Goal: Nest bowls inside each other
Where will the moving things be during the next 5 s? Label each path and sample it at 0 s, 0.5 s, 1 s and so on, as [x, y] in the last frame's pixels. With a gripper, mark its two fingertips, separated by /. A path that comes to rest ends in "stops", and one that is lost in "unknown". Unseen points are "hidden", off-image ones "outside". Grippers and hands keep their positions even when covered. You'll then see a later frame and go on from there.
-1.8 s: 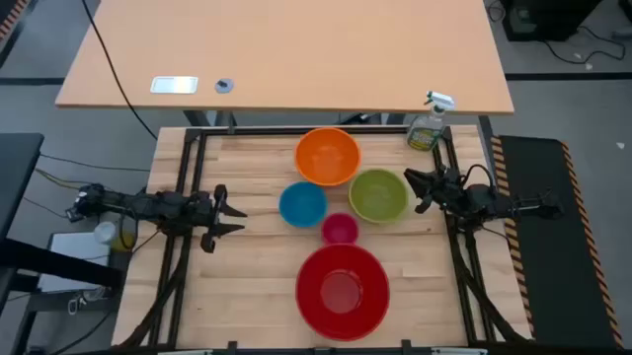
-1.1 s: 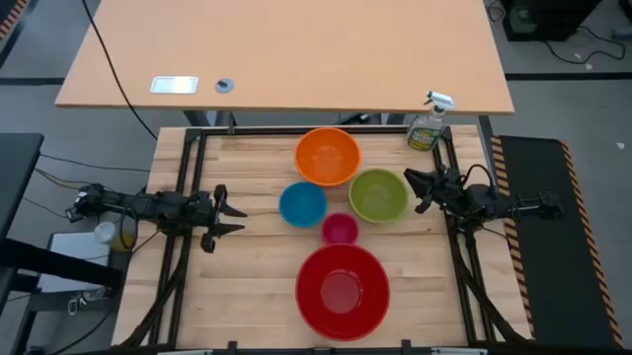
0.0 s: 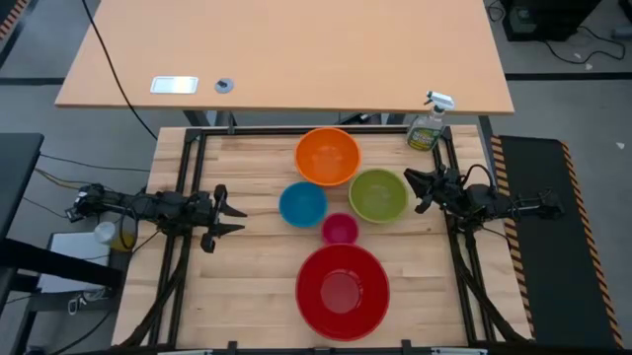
orange bowl: [327, 156] [327, 156] [327, 156] [327, 156] [327, 156] [327, 156] [327, 156] [327, 156] [327, 157] [329, 154] [334, 174]
robot's left gripper: [247, 217]/[245, 227] [247, 217]/[245, 227] [247, 217]/[244, 227] [242, 211]/[238, 219] [240, 214]/[236, 224] [243, 193]/[242, 202] [255, 179]/[255, 189] [251, 167]/[253, 177] stops
robot's right gripper: [404, 172]/[406, 170] [404, 172]/[406, 170] [404, 172]/[406, 170] [404, 172]/[406, 170] [406, 170]/[408, 167] [403, 162]/[405, 160] [369, 146]/[371, 145] [350, 152]/[362, 144] [350, 156]/[358, 151] [350, 145]/[350, 145] [346, 146]/[347, 145]

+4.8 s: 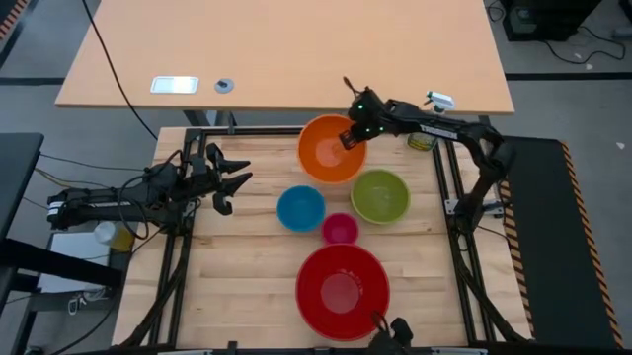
orange bowl: [332, 149] [338, 212] [343, 275] [345, 295] stops
robot's left gripper: [250, 163]/[252, 173] [265, 169]/[267, 179] stops
robot's right gripper: [350, 136]/[350, 136] [350, 182]/[351, 181] [347, 248]/[347, 247] [348, 262]/[349, 260] [346, 259]/[349, 252] [369, 217]/[373, 209] [391, 224]/[395, 208] [393, 226]/[395, 210] [393, 223]/[395, 207] [396, 221]/[395, 208] [397, 216]/[397, 215]

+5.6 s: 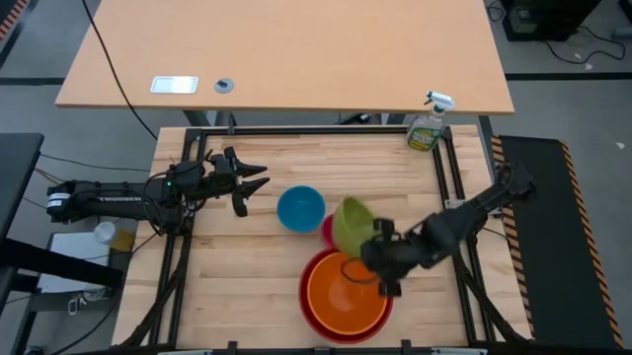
green bowl: [357, 228] [345, 268] [340, 284] [345, 282] stops
blue bowl: [300, 209] [300, 209] [300, 209] [300, 209] [300, 209] [300, 209] [300, 209] [300, 209] [298, 207] [287, 197] [293, 203]
robot's left gripper: [267, 169]/[269, 178] [267, 168]/[269, 177] [266, 166]/[268, 175] [266, 166]/[268, 176] [269, 179]/[270, 188] [281, 198]/[281, 207] [288, 216]/[285, 227] [293, 215]/[289, 228] [290, 220]/[288, 224] [285, 215]/[285, 215] [291, 217]/[291, 217]
robot's right gripper: [365, 264]/[365, 263] [357, 305]/[356, 304] [357, 312]/[356, 307] [355, 316]/[354, 301] [357, 267]/[357, 255] [369, 215]/[373, 205] [377, 209]/[380, 200] [373, 210]/[377, 201] stops

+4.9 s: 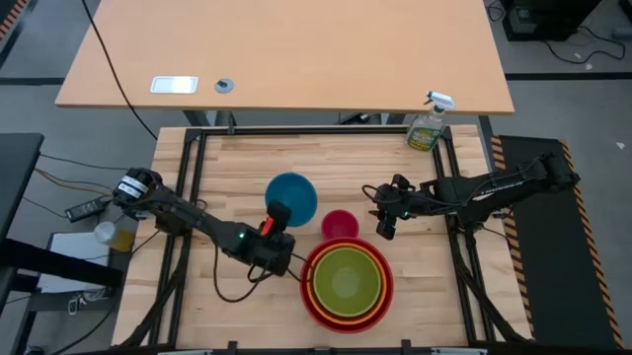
blue bowl: [290, 199] [306, 221] [331, 264] [342, 281] stops
robot's left gripper: [289, 215]/[289, 215] [303, 234]/[302, 234] [319, 293]/[319, 294] [326, 304]/[326, 304] [331, 302]/[325, 308] [332, 296]/[323, 308] [330, 294]/[322, 305] [333, 284]/[326, 296] [329, 277]/[322, 290] [303, 258]/[299, 271] [291, 241]/[289, 255]
robot's right gripper: [370, 212]/[374, 203] [373, 209]/[377, 200] [375, 205]/[379, 196] [376, 205]/[379, 195] [376, 206]/[379, 196] [377, 206]/[381, 197] [377, 206]/[380, 197] [376, 206]/[380, 197] [379, 206]/[383, 197] [374, 215]/[380, 206] [353, 222]/[362, 208]

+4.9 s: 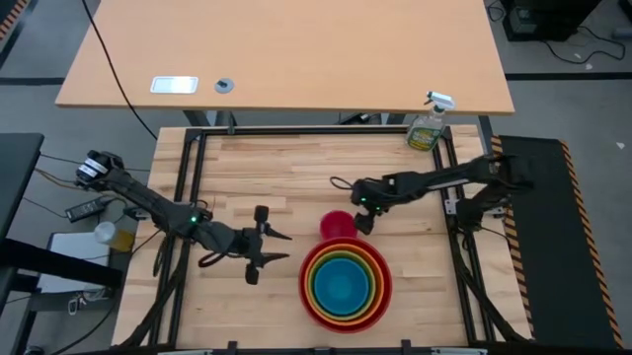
small pink bowl: [338, 228] [336, 228] [334, 229] [334, 229] [333, 229] [327, 229] [327, 229] [335, 228] [333, 204] stops
robot's left gripper: [291, 240]/[289, 254] [291, 240]/[288, 255] [290, 240]/[287, 255] [287, 238]/[286, 252] [293, 229]/[292, 241] [294, 226]/[294, 238] [303, 224]/[302, 235] [319, 215]/[317, 227] [318, 195]/[318, 206] stops
robot's right gripper: [357, 221]/[366, 206] [352, 220]/[357, 212] [353, 211]/[353, 210] [361, 235]/[362, 224] [355, 234]/[357, 218] [353, 227]/[354, 213] [371, 231]/[373, 219] [353, 230]/[353, 217] [348, 203]/[351, 191] [349, 198]/[352, 185] [352, 199]/[355, 187]

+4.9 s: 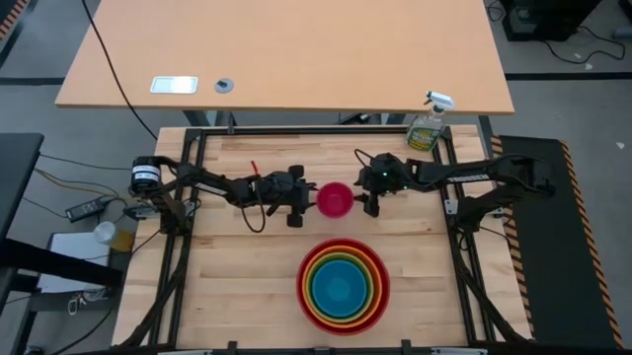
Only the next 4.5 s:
small pink bowl: [335, 200] [336, 209] [338, 231] [339, 265] [343, 281] [338, 287] stops
robot's left gripper: [320, 192]/[320, 203] [325, 200]/[323, 212] [328, 222]/[325, 235] [326, 256]/[321, 269] [330, 272]/[324, 284] [323, 276]/[317, 288] [314, 257]/[308, 270] [279, 216]/[277, 229] [253, 204]/[253, 217] [250, 205]/[249, 217]
robot's right gripper: [351, 199]/[353, 187] [354, 209]/[356, 195] [356, 227]/[357, 212] [354, 267]/[353, 253] [363, 279]/[362, 265] [369, 277]/[368, 262] [373, 257]/[371, 243] [391, 212]/[390, 202] [410, 195]/[409, 186] [405, 185]/[405, 176]

